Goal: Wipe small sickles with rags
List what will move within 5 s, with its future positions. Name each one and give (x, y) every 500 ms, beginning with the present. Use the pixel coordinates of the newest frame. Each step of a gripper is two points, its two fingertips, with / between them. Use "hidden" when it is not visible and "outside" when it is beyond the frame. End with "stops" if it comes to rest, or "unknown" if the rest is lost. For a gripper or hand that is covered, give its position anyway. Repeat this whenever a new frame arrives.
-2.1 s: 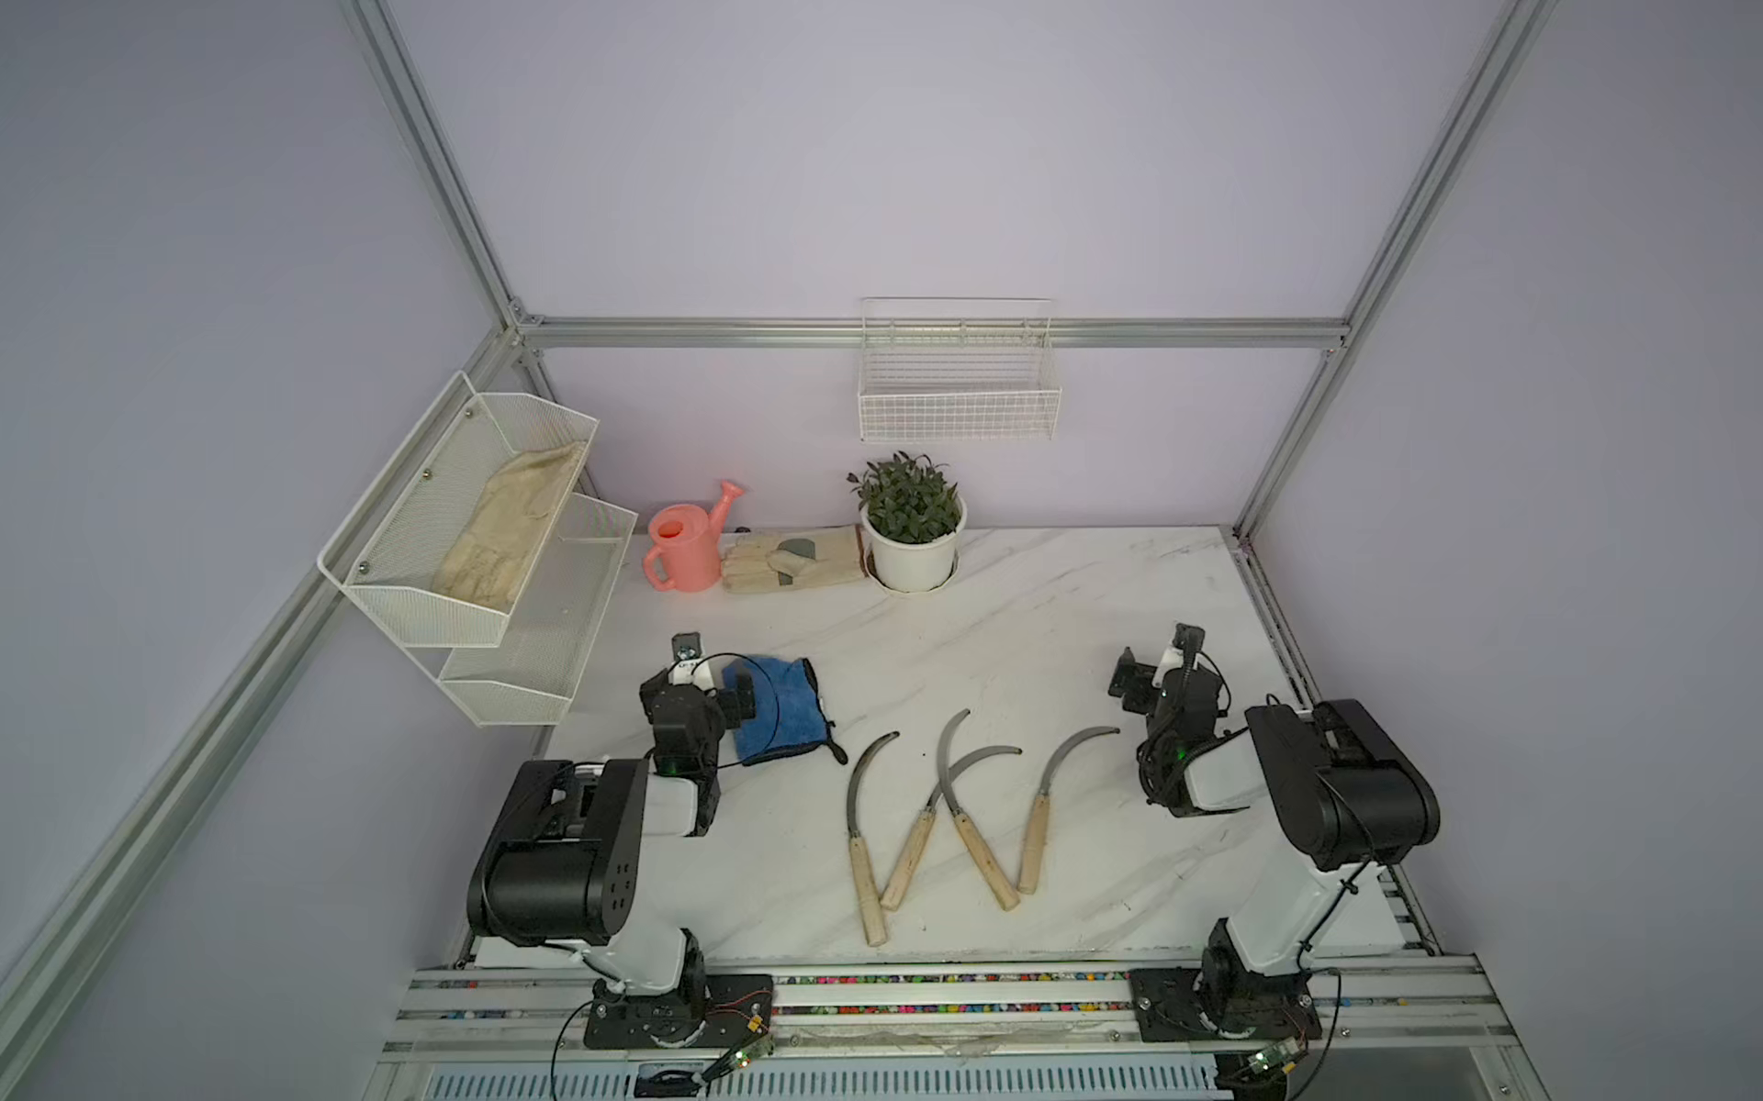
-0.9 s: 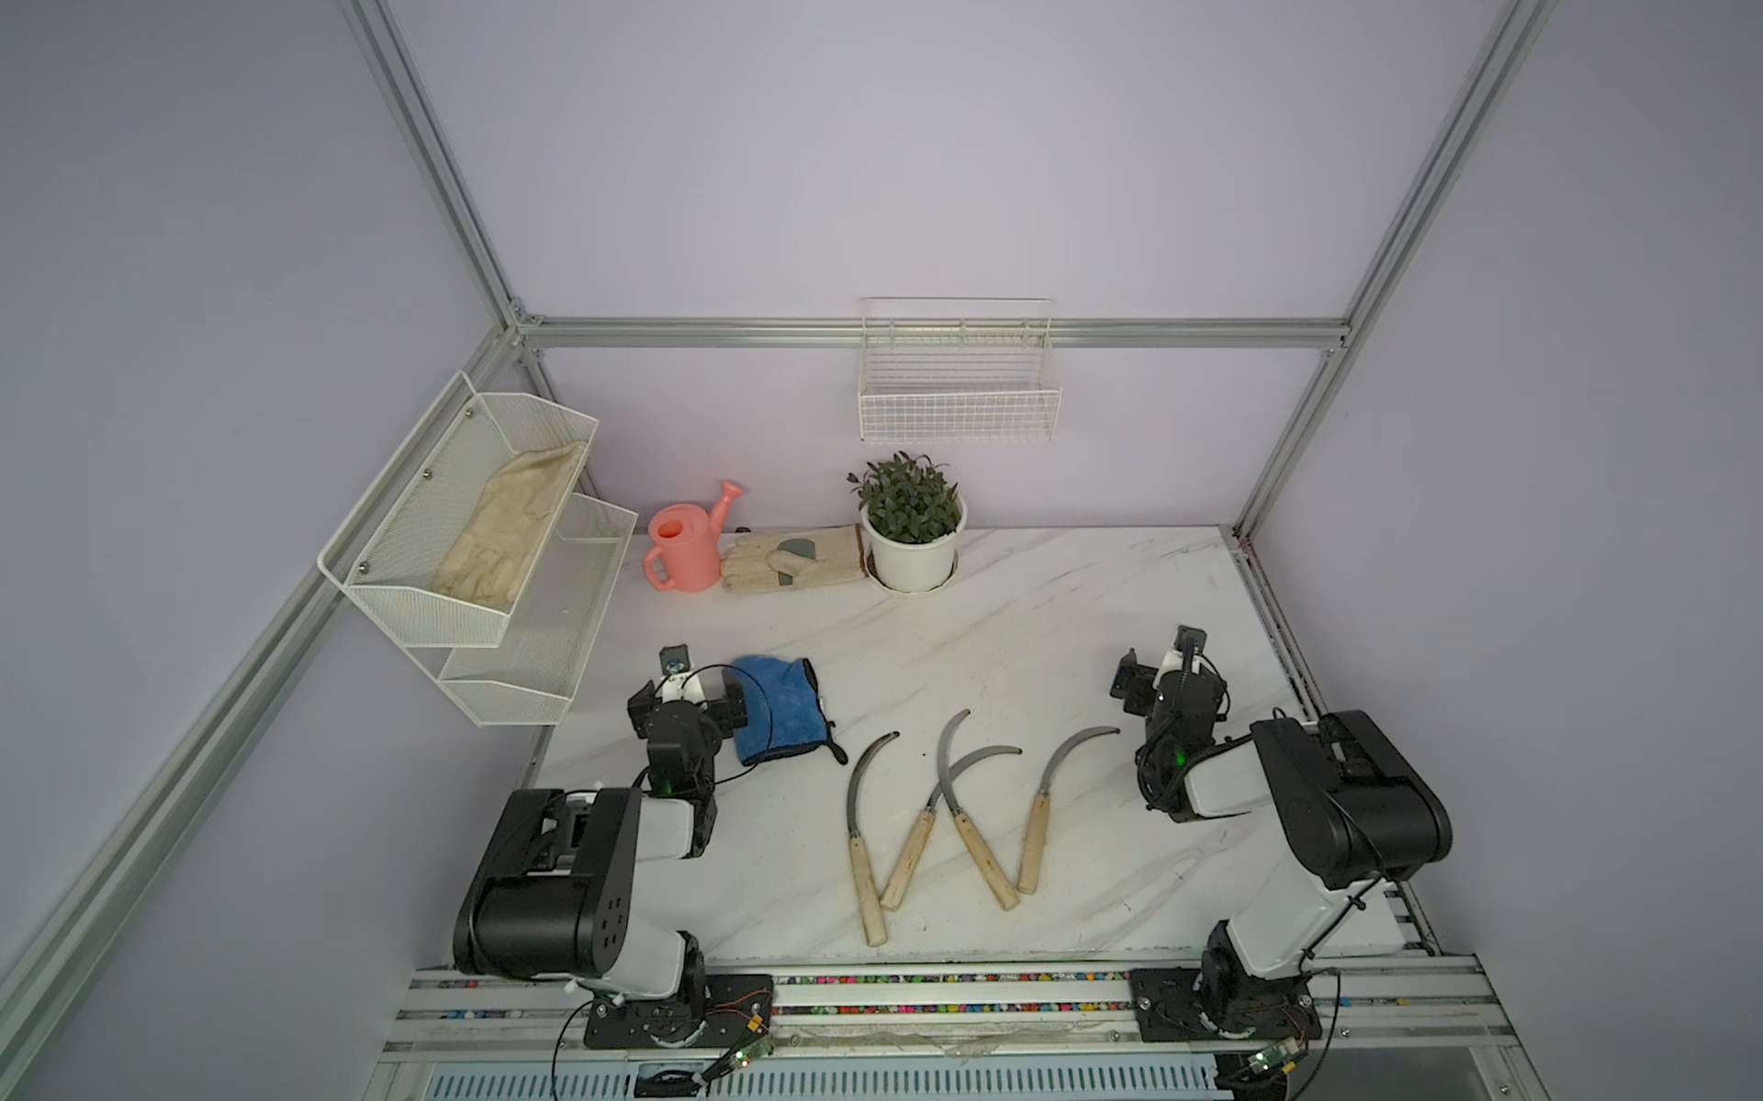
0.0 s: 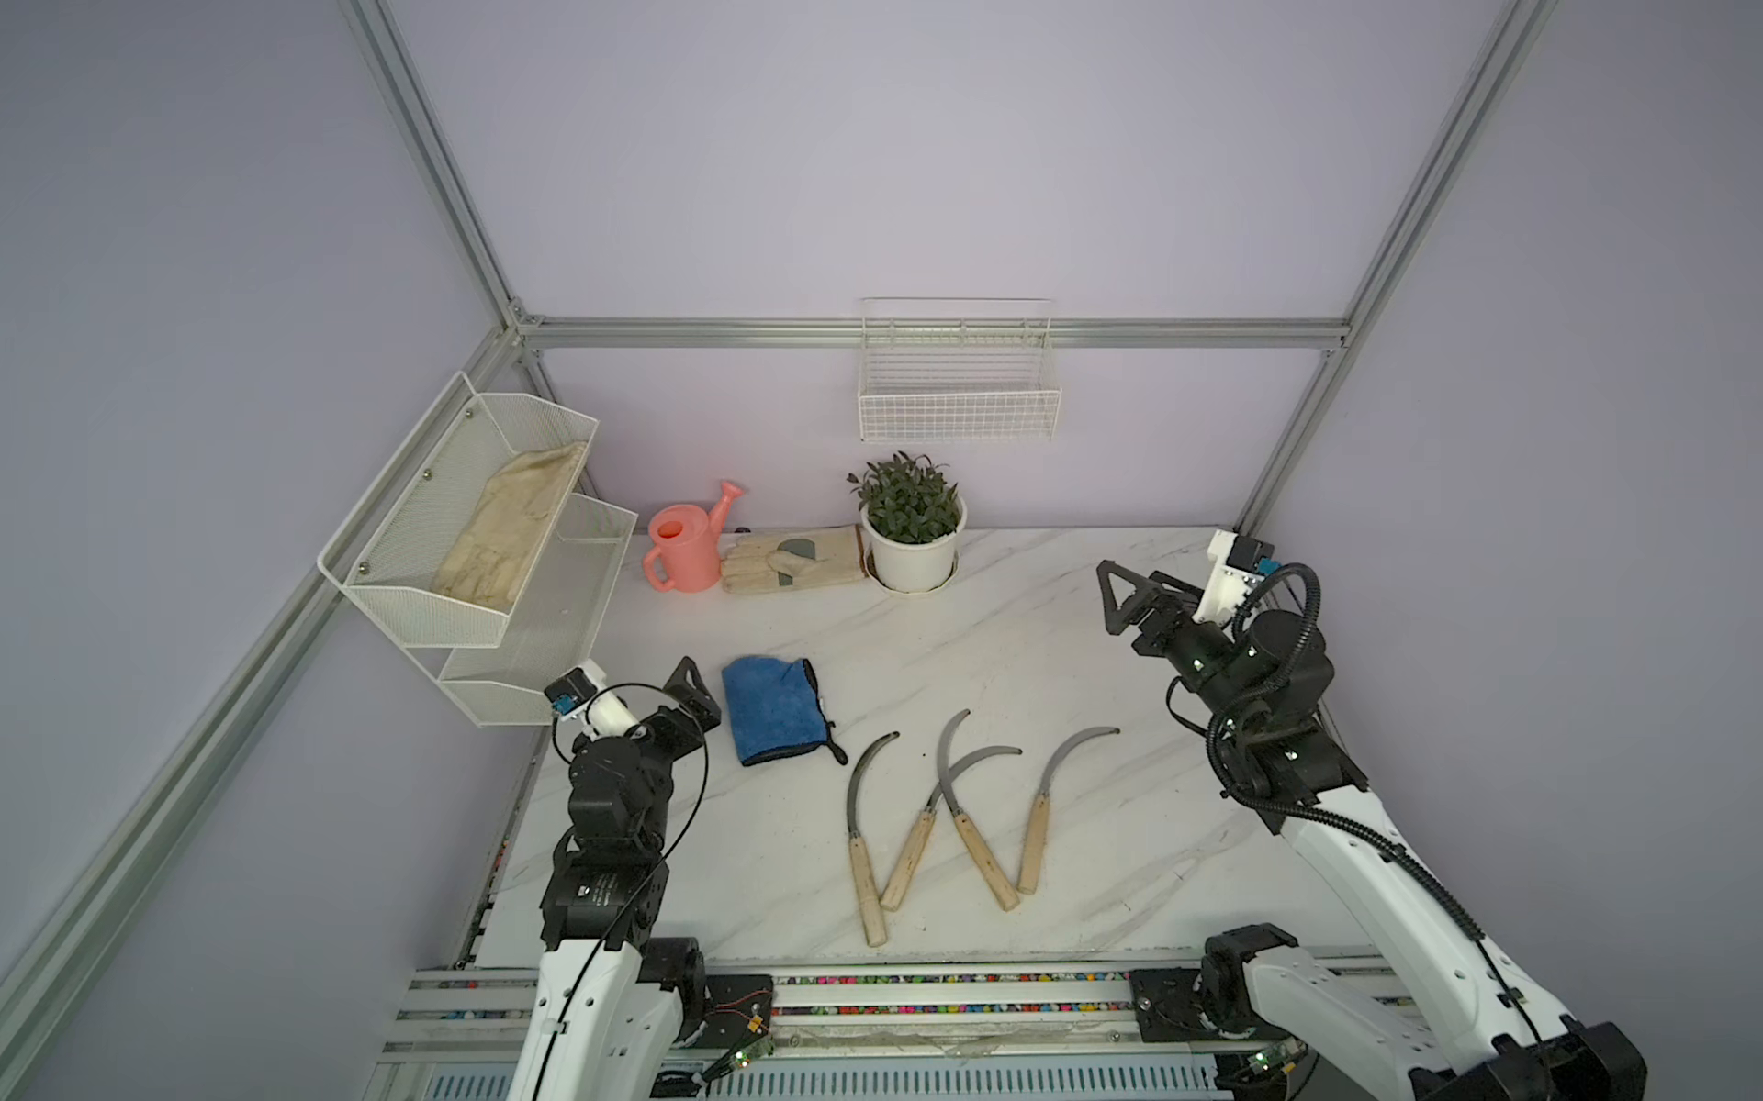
blue rag: (777, 707) (777, 707) (777, 707) (756, 702) (760, 699) (771, 704) (936, 625) (1132, 652) (1181, 692) (1205, 711) (1207, 713)
robot's left gripper: (625, 699)/(689, 662) (589, 761)/(655, 710) (604, 784)/(669, 731) (599, 794)/(665, 740) (601, 795)/(666, 740) (596, 795)/(655, 736) (623, 749)/(686, 704) (762, 709)/(827, 704) (883, 772)/(938, 791) (1010, 799)/(1059, 822) (1010, 829)/(1052, 853)
robot's right gripper: (1105, 565)/(1154, 575) (928, 633)/(981, 626) (771, 711)/(829, 686) (721, 709)/(774, 679) (744, 712)/(766, 697) (760, 710)/(772, 702) (882, 635)/(897, 629) (1132, 663)/(1147, 668) (1189, 714)/(1203, 723) stops

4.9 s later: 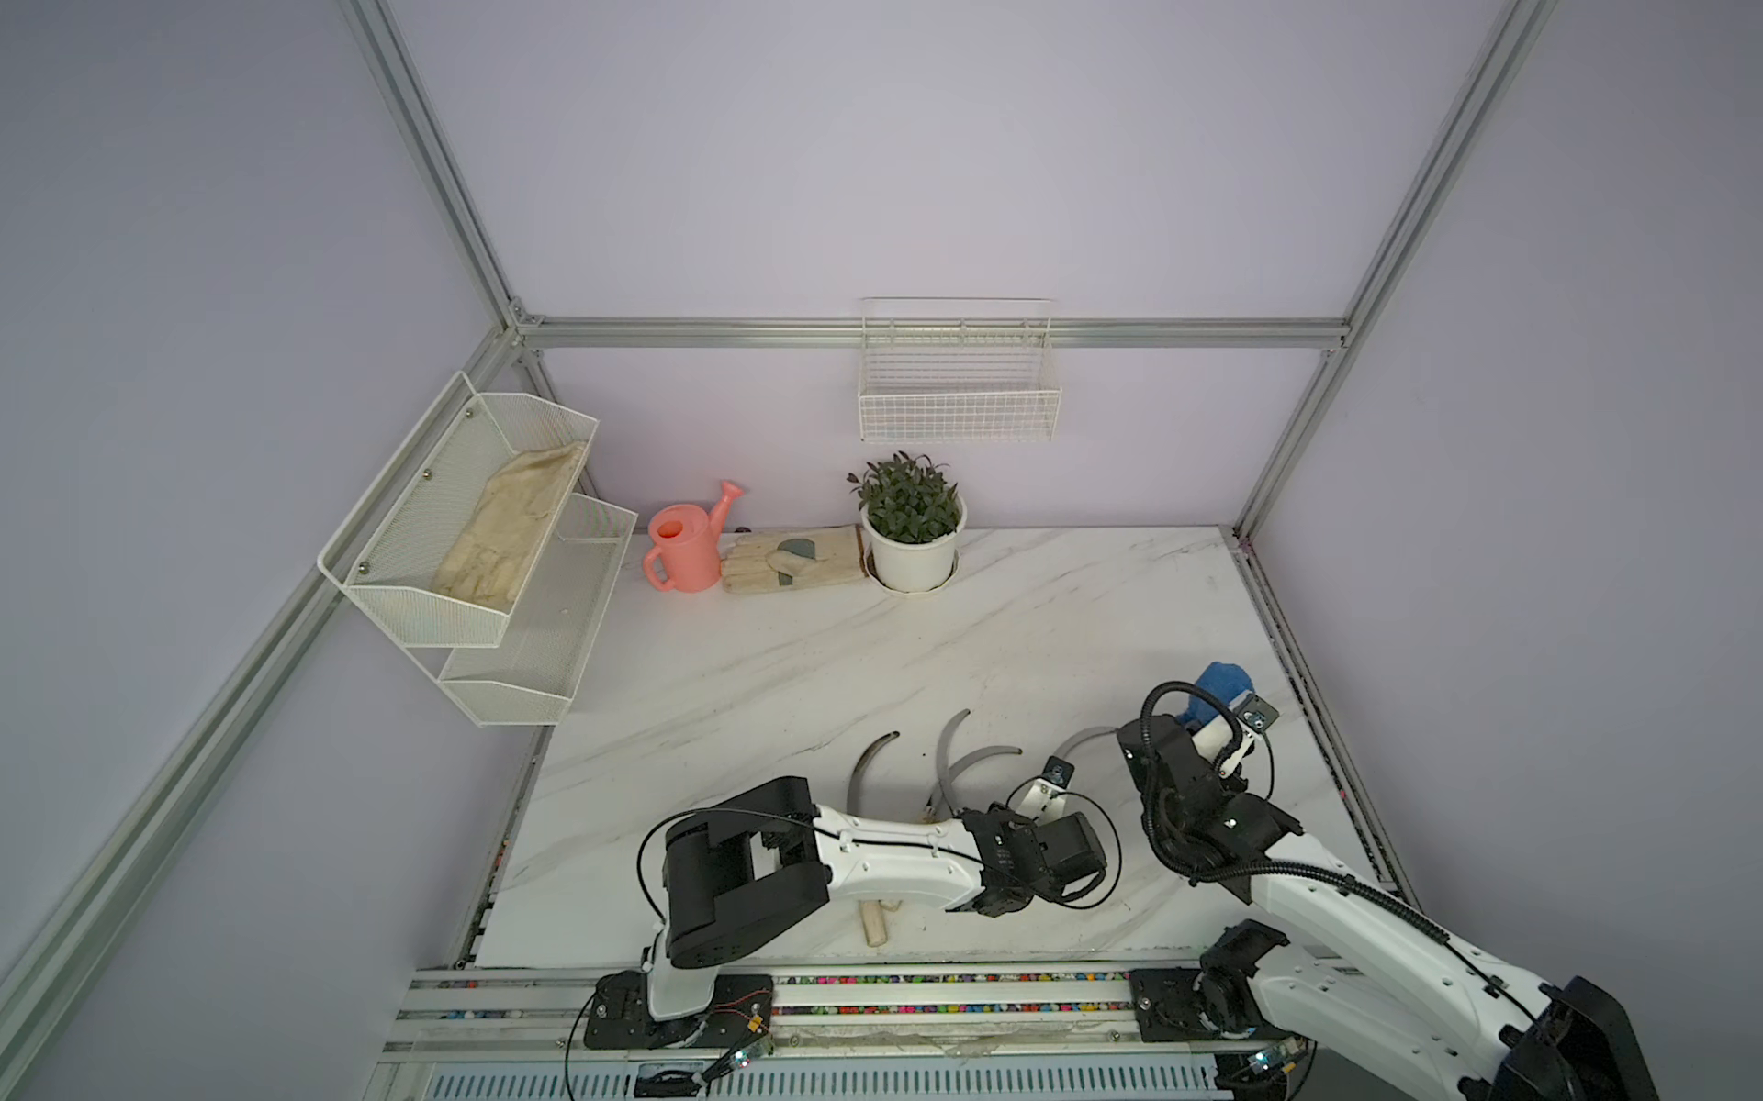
blue rag: (1207, 713) (1209, 713) (1209, 713) (1209, 713) (1205, 711) (1204, 710) (1198, 711) (1156, 719) (1113, 727) (1082, 729) (1099, 733)
small sickle with wooden handle: (1050, 806) (1052, 804) (1041, 771) (1038, 757) (1037, 759) (1036, 761) (1037, 760) (1046, 740) (1055, 721) stops
robot's left gripper: (1011, 824)/(1058, 849) (1030, 829)/(1054, 841) (1015, 784)/(1029, 791) (1009, 762)/(1047, 786) (983, 791)/(1023, 817) (991, 805)/(1020, 824) (992, 813)/(1018, 829) (1001, 816)/(1014, 824) (1006, 776)/(1018, 786) (993, 740)/(1004, 751) (1003, 725)/(1012, 737)
robot's right gripper: (1199, 722)/(1212, 733) (1199, 721)/(1212, 732) (1200, 721)/(1213, 732) (1199, 720)/(1212, 731) (1196, 718)/(1209, 728) (1195, 717)/(1208, 727) (1194, 717)/(1207, 727) (1192, 717)/(1205, 727) (1129, 718)/(1142, 724) (1073, 730)/(1085, 733) (1097, 733)/(1110, 737)

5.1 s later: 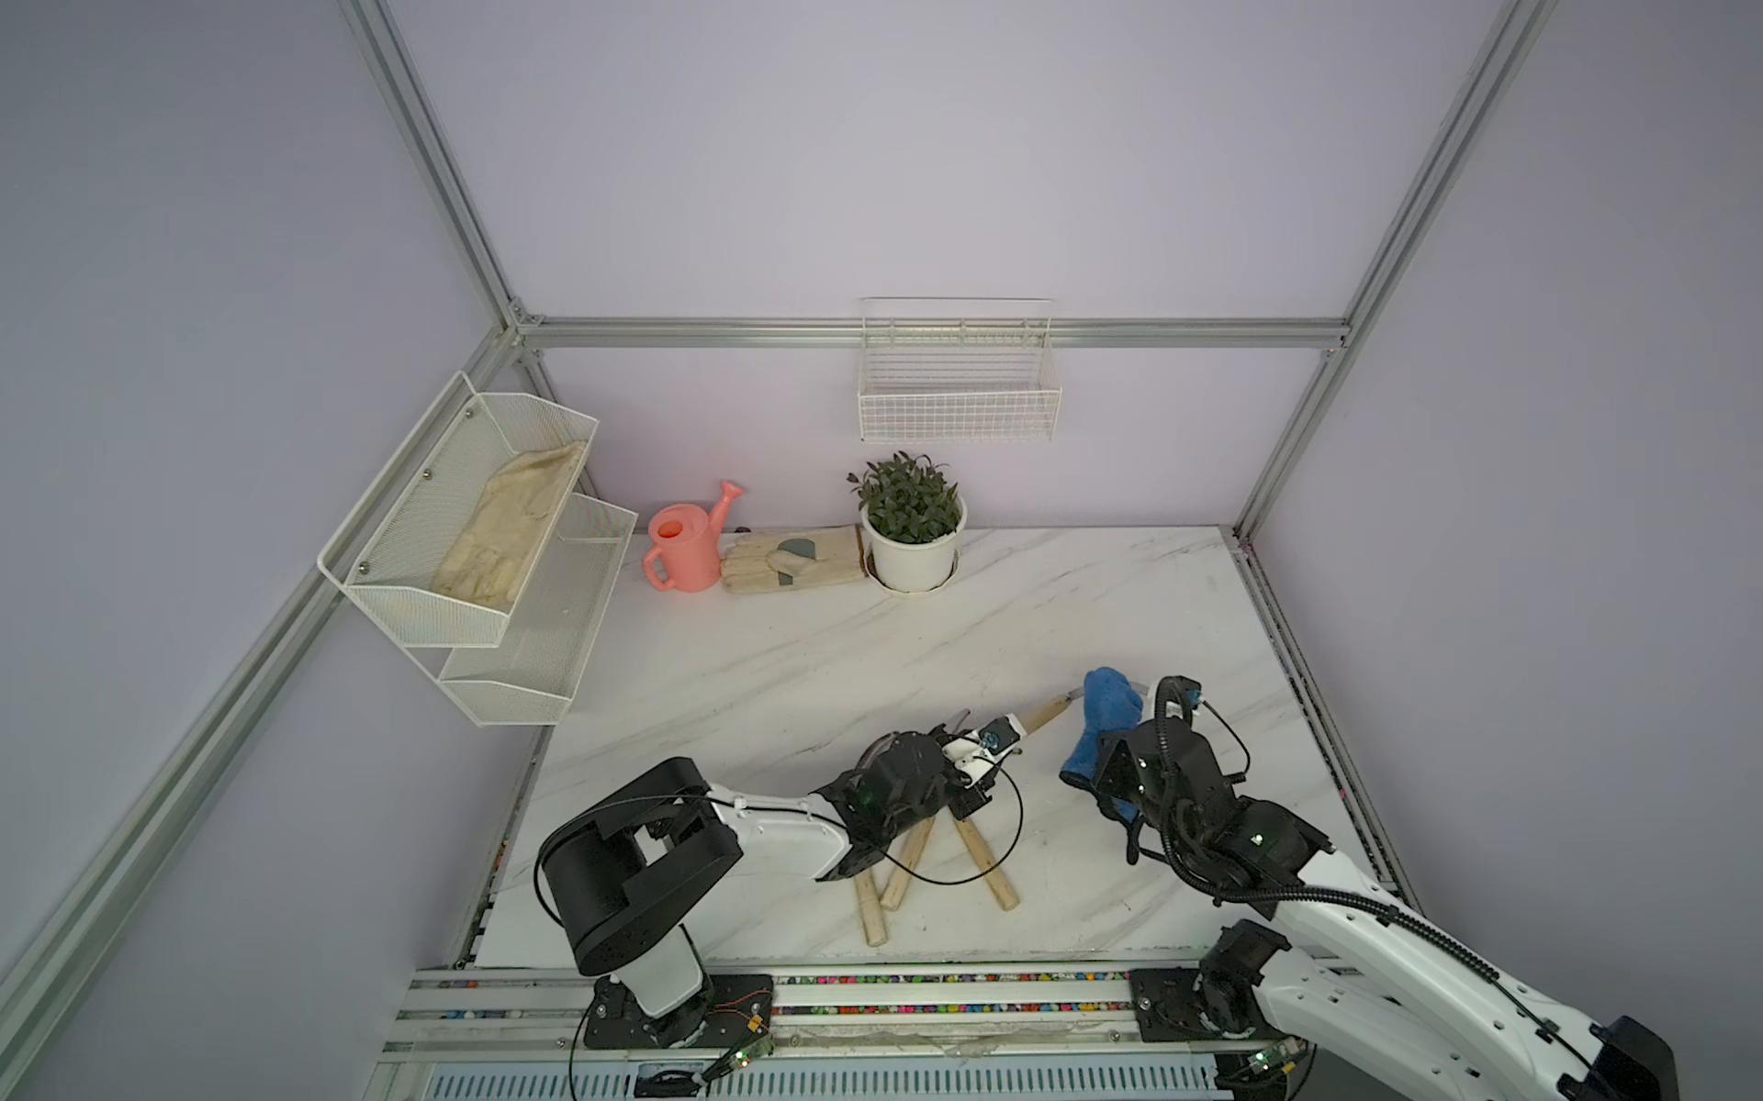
blue rag: (1107, 735) (1060, 732) (1021, 733) (1038, 734) (1026, 732) (1023, 732) (1039, 733) (1010, 737) (1021, 736) (1017, 735) (1043, 716)
small sickle with wooden handle: (1058, 707) (1045, 749) (1039, 749) (1036, 749) (1031, 749) (1026, 750) (1024, 751) (1021, 751) (1019, 751) (1014, 748) (1003, 734)
robot's left gripper: (999, 735)/(1007, 747) (1007, 763)/(1012, 777) (989, 763)/(995, 777) (989, 765)/(995, 779) (991, 762)/(997, 775) (988, 761)/(995, 775) (986, 758)/(993, 771) (984, 759)/(990, 773) (982, 757)/(989, 770) (980, 757)/(987, 770) (956, 743)/(964, 757)
robot's right gripper: (1102, 735)/(1115, 740) (1049, 736)/(1062, 738) (1001, 739)/(1013, 740) (1037, 732)/(1049, 735) (997, 739)/(1009, 740) (1035, 730)/(1047, 733) (1009, 738)/(1021, 739) (1020, 734)/(1032, 737) (997, 741)/(1008, 742) (1031, 737)/(1042, 740) (1034, 711)/(1045, 714)

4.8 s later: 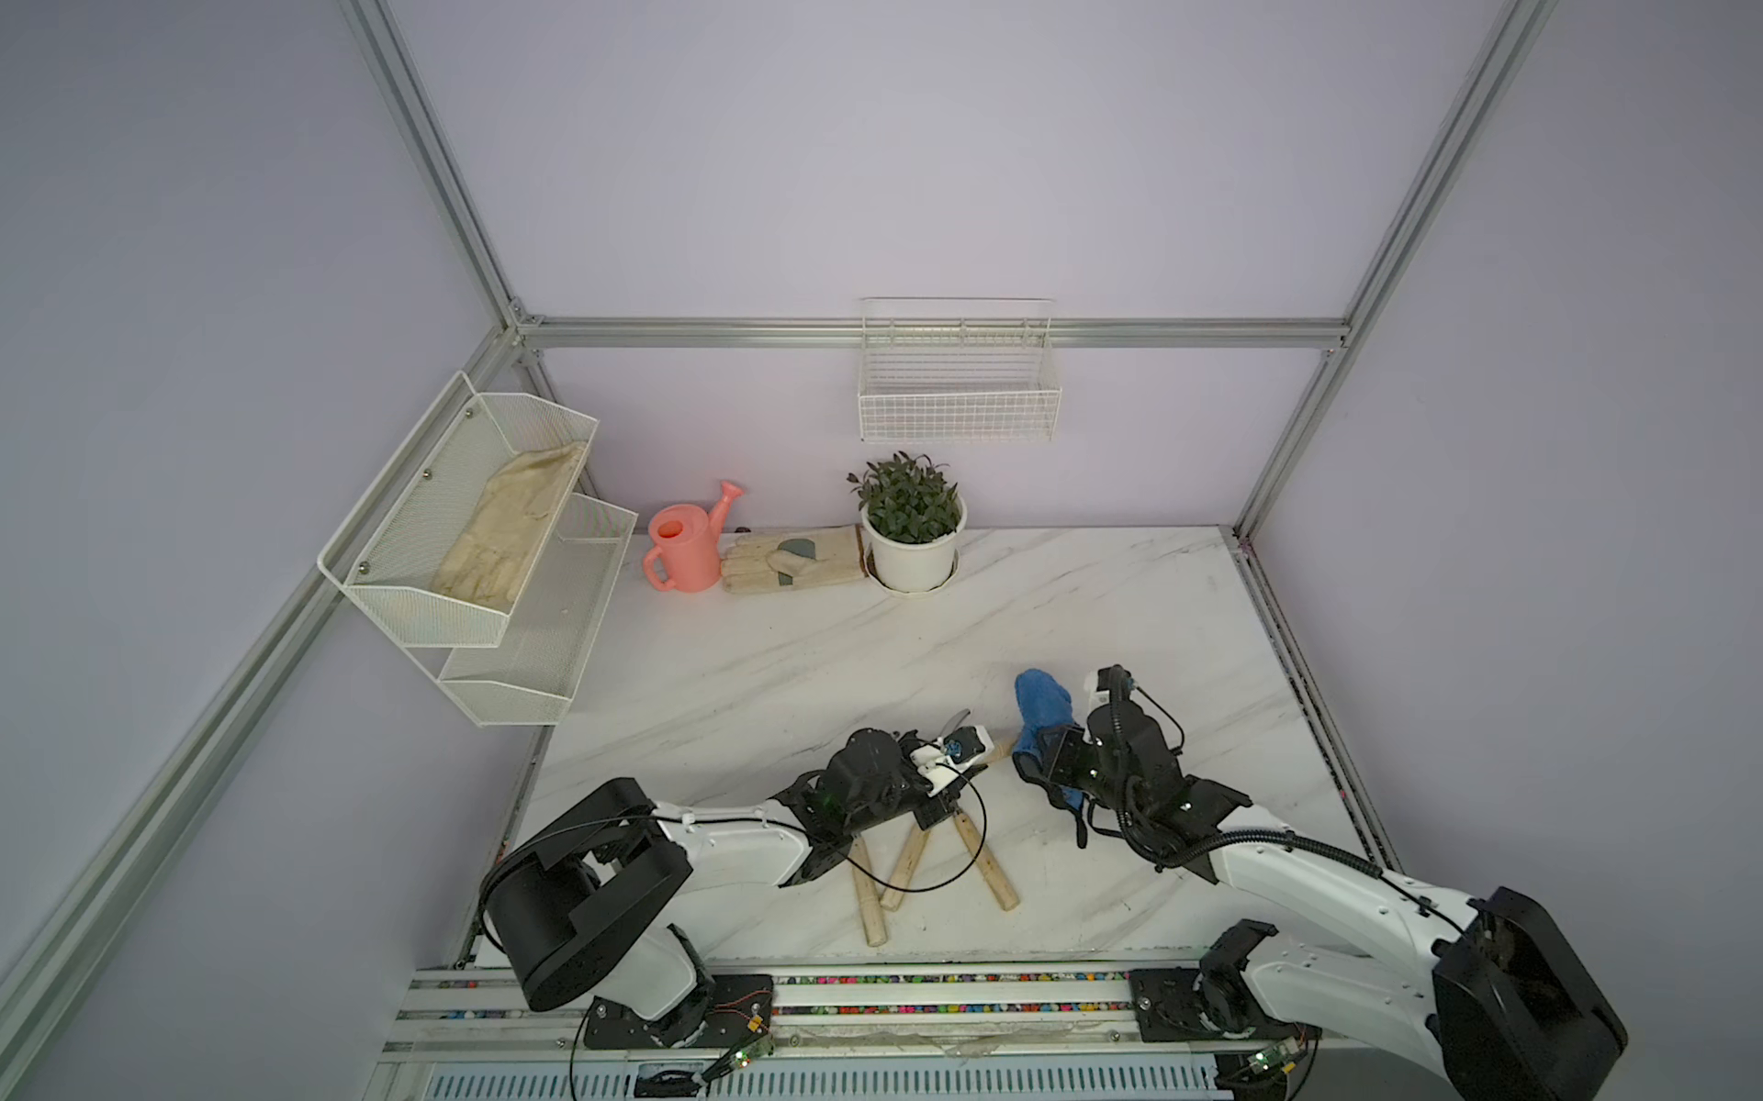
blue rag: (1050, 732) (1033, 691) (1057, 703) (1091, 716) (1040, 707) (1089, 718) (1036, 712) (1083, 734) (1040, 718) (1071, 726) (1110, 739)
small sickle with wooden handle: (1011, 746) (992, 716) (1007, 733) (1014, 740) (1011, 740) (1013, 740) (1009, 738) (1013, 740) (1007, 740) (1005, 732) (990, 707)
robot's right gripper: (1039, 733)/(1051, 735) (1025, 690)/(1036, 692) (1025, 697)/(1036, 700) (1090, 715)/(1100, 721) (1013, 697)/(1022, 700) (1094, 719)/(1103, 725) (1011, 703)/(1020, 706) (1087, 728)/(1097, 734) (1032, 713)/(1041, 716) (1051, 720)/(1061, 725) (1096, 740)/(1105, 746)

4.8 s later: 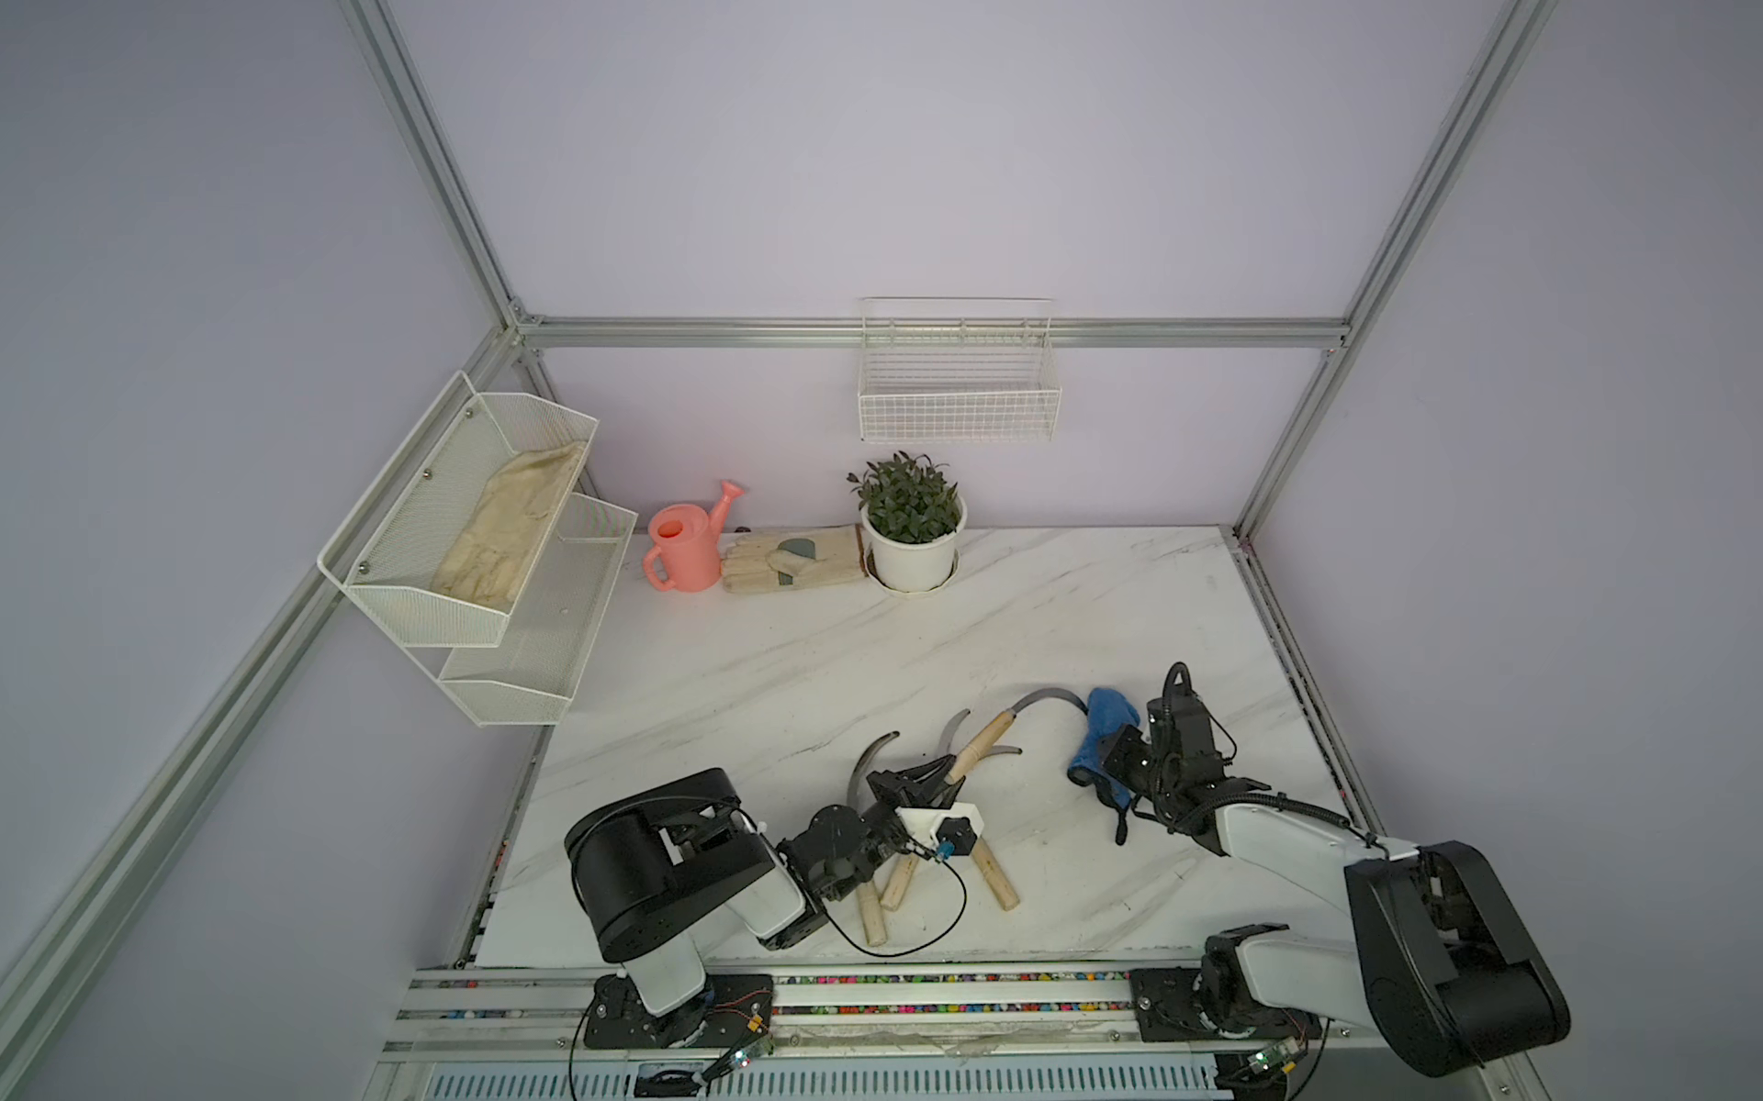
blue rag: (1107, 746) (1113, 729) (1118, 713) (1026, 744) (1030, 730) (1030, 716) (1026, 702) (1023, 700) (1022, 702) (1017, 714) (1000, 738)
small sickle with wooden handle: (1000, 727) (974, 677) (948, 628) (997, 643) (1046, 678) (1049, 672) (1042, 656) (1035, 646) (1029, 640) (1013, 607) (1003, 573)
robot's left gripper: (956, 762)/(961, 774) (925, 659)/(937, 668) (913, 647)/(926, 652) (940, 660)/(952, 664) (974, 695)/(985, 700) (1004, 724)/(1015, 730) (1001, 745)/(1011, 750) (1003, 749)/(1013, 754) (1000, 744)/(1009, 748) (973, 699)/(981, 703) (976, 679)/(984, 683)
robot's right gripper: (1100, 742)/(1110, 748) (1105, 705)/(1114, 711) (1111, 706)/(1120, 712) (1016, 738)/(1026, 742) (1023, 726)/(1032, 730) (1029, 691)/(1039, 694) (1016, 683)/(1028, 685) (1012, 696)/(1024, 697) (1009, 701)/(1020, 702) (1016, 710)/(1026, 711) (964, 741)/(973, 738)

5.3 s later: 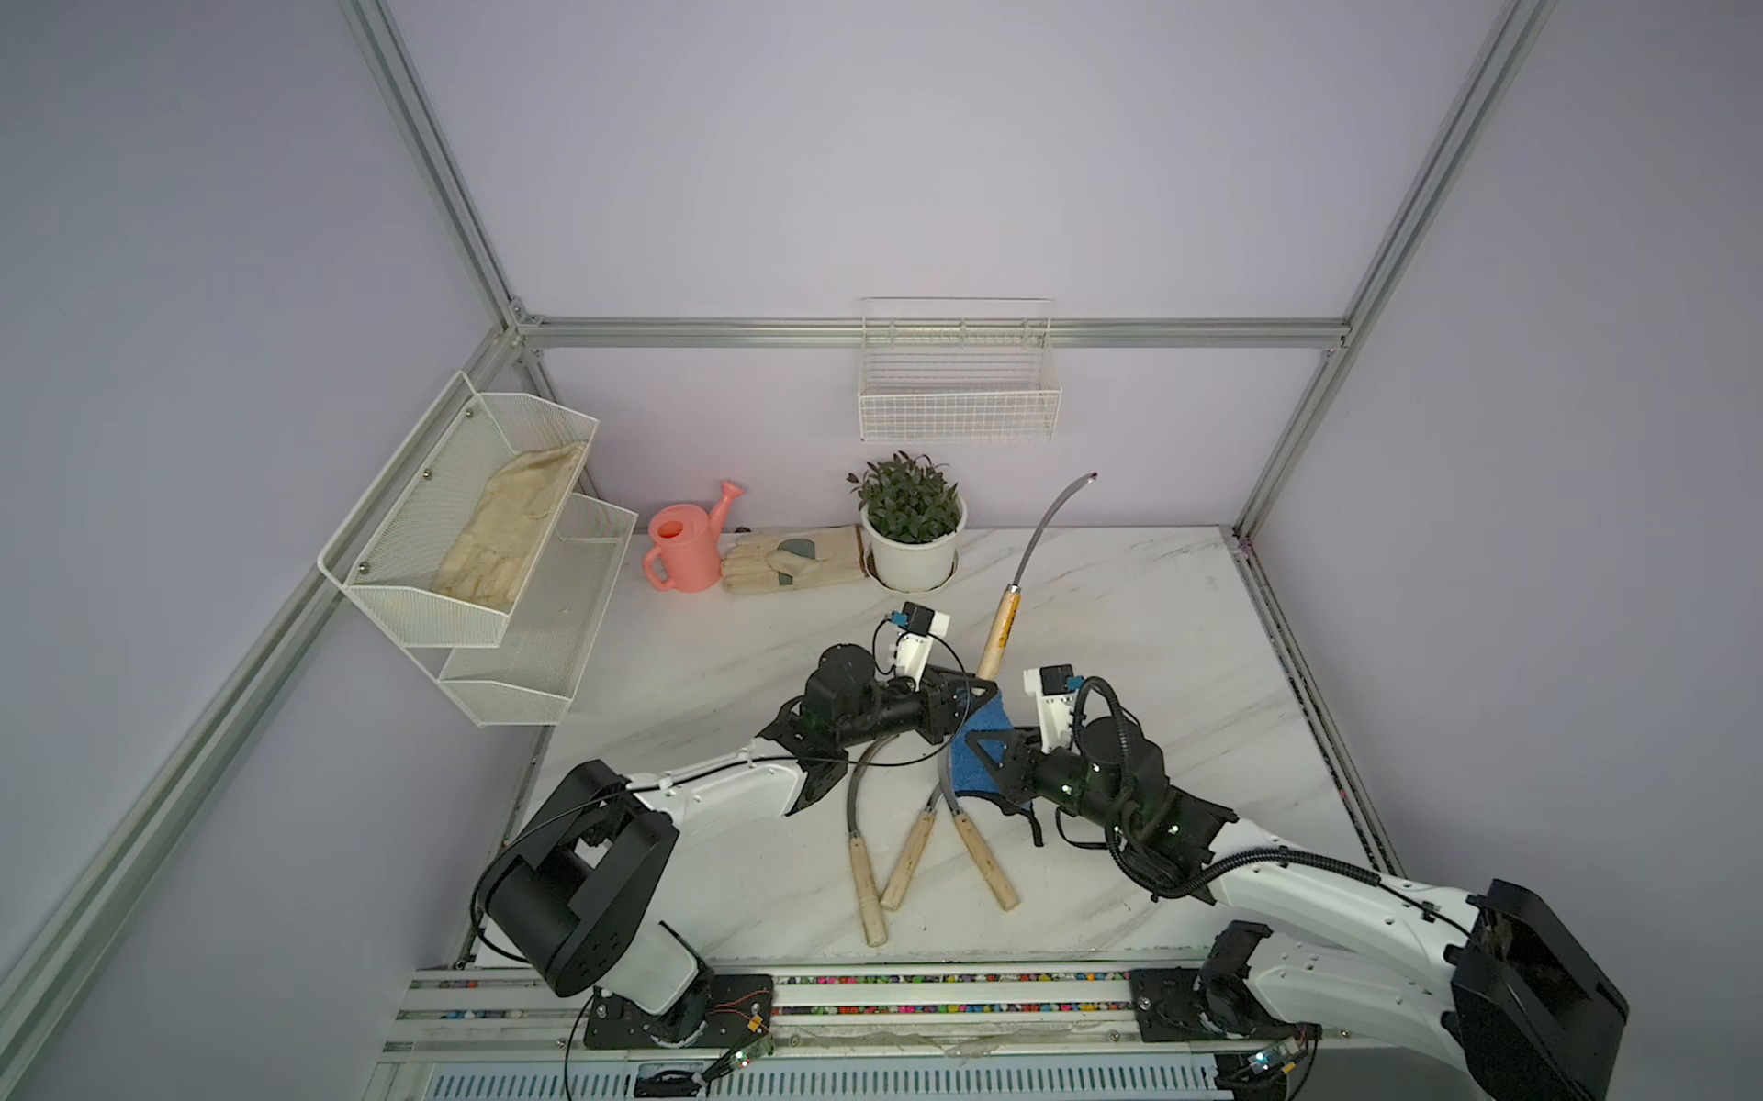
blue rag: (989, 746) (980, 746) (992, 747) (992, 750) (992, 753) (1005, 744) (1004, 733) (1016, 686) (991, 705) (999, 684) (998, 679)
small sickle with wooden handle: (1017, 586) (1029, 587) (1037, 595) (1041, 610) (1045, 624) (1035, 627) (1019, 631) (1012, 634) stops
robot's left gripper: (987, 685)/(995, 690) (1006, 689)/(1013, 694) (1006, 697)/(1013, 702) (998, 706)/(1004, 713) (993, 716)/(1000, 723) (993, 715)/(1000, 723) (969, 721)/(978, 728) stops
robot's right gripper: (971, 733)/(980, 730) (964, 736)/(975, 734) (945, 748)/(956, 746) (979, 721)/(989, 720) (962, 744)/(971, 742) (994, 744)/(1002, 742) (990, 732)/(998, 731) (999, 681)/(1007, 681) (984, 689)/(990, 689) (982, 699)/(988, 699) (994, 662)/(1000, 661)

